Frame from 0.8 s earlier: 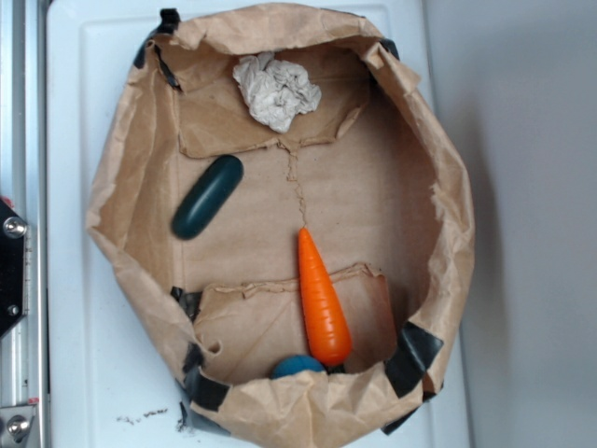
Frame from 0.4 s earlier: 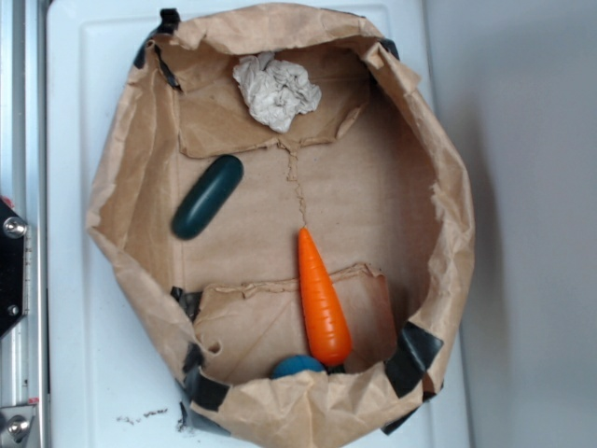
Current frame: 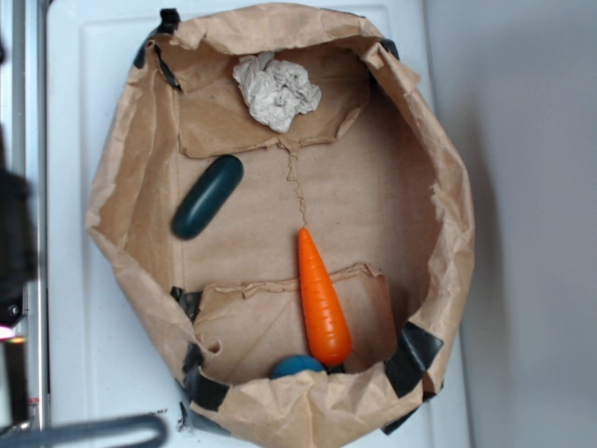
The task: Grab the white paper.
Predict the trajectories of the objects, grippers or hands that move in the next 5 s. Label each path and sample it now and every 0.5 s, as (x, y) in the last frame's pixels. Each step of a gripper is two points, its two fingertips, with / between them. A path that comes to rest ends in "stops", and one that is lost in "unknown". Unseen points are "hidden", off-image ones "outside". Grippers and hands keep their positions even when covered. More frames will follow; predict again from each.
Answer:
black robot gripper: outside (303, 187)/(285, 280) (350, 124)/(340, 224) (373, 92)/(368, 195) (349, 102)/(339, 199) (319, 114)/(301, 204) (372, 110)/(353, 196) (401, 107)/(382, 191) (326, 82)/(308, 170) (291, 73)/(271, 159) (294, 79)/(272, 159)

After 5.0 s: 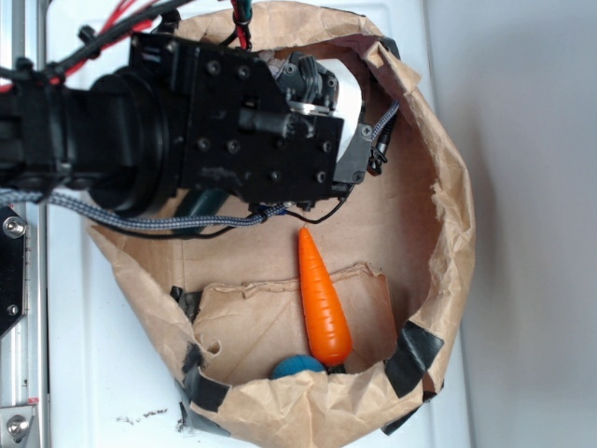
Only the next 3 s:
black robot gripper: (294, 79)/(272, 159) (294, 79)/(272, 157) (292, 73)/(265, 142) (291, 77)/(270, 123) (299, 75)/(283, 115) (309, 70)/(295, 110) (315, 67)/(303, 107)

